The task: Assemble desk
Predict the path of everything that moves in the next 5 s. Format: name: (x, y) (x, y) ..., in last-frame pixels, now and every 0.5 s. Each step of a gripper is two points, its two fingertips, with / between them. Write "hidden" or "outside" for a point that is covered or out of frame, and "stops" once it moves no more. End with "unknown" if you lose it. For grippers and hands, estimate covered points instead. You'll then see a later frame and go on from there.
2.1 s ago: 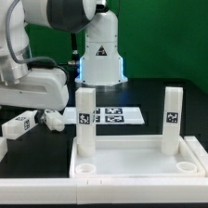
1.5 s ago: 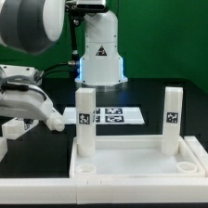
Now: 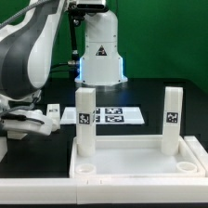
white square desk leg: (23, 125) (17, 115) (14, 98) (22, 82) (47, 66) (71, 68) (126, 76) (162, 86) (186, 103) (193, 118) (195, 127)
gripper: (12, 126)/(24, 128) (4, 110)/(17, 110) (5, 101)/(20, 101) outside/(16, 83) (43, 41)/(62, 40) (50, 44)/(69, 44) (129, 54)/(149, 52) (147, 59)/(167, 58) (180, 82)/(199, 81) (180, 100)/(199, 99) (189, 104)/(206, 103)

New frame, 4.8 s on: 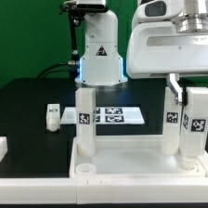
white square desk leg: (194, 127) (193, 128) (190, 131) (189, 135) (191, 137) (191, 137) (191, 137) (191, 137) (192, 137) (193, 138) (193, 138)
gripper: (188, 103)/(206, 103) (186, 104)/(205, 104) (183, 106)/(201, 106) (182, 114)/(200, 114) (170, 115)/outside (172, 114)/outside (183, 113)/(203, 114) (185, 113)/(202, 116) (190, 112)/(201, 117) (168, 116)/outside (172, 115)/outside

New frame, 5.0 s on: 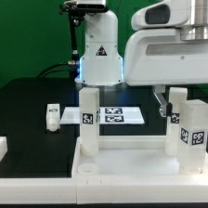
gripper: (172, 115)/outside (182, 116)/(204, 115) (182, 114)/(199, 117) (181, 113)/(191, 118) (187, 113)/(189, 118) (184, 110)/outside (179, 111)/outside (190, 111)/outside (197, 110)/(204, 115) (194, 110)/outside (179, 111)/outside

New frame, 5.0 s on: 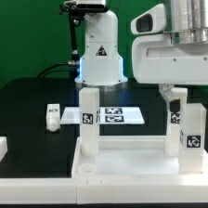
white square desk leg: (192, 140) (192, 140) (192, 141) (192, 141) (194, 141) (193, 141) (191, 141) (191, 141) (190, 141) (188, 140) (186, 140)
gripper: (179, 111)/outside (177, 115)/outside (187, 115)/(206, 116) (188, 113)/(199, 118) (199, 113)/(199, 118) (200, 112)/(198, 121) (191, 113)/outside (174, 114)/outside (184, 117)/(203, 120) (189, 116)/(198, 121) (191, 116)/(190, 122)

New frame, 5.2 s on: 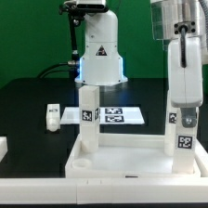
gripper: (190, 115)/(190, 123) (169, 85)/(172, 92) (170, 86)/(176, 93) (139, 76)/(158, 79) (123, 78)/(155, 77) (99, 76)/(134, 72) (80, 74)/(115, 68) (51, 77)/(84, 73) (36, 99)/(67, 97) (35, 107)/(65, 106) (31, 115)/(59, 111)

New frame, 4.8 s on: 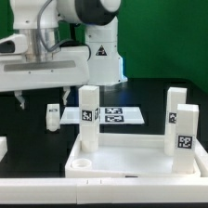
white square desk leg: (53, 117) (53, 117) (53, 117) (54, 117) (54, 116) (54, 116) (49, 117) (40, 118) (43, 120) (46, 125) (46, 125)
gripper: (28, 111)/(57, 108) (30, 114)/(59, 111) (42, 122)/(70, 119) (48, 122)/(65, 120) (55, 120)/(66, 116) (59, 120)/(66, 114) (57, 120)/(59, 113) (52, 115)/(48, 109) (59, 117)/(50, 112) (59, 118)/(48, 112) (52, 115)/(44, 99)

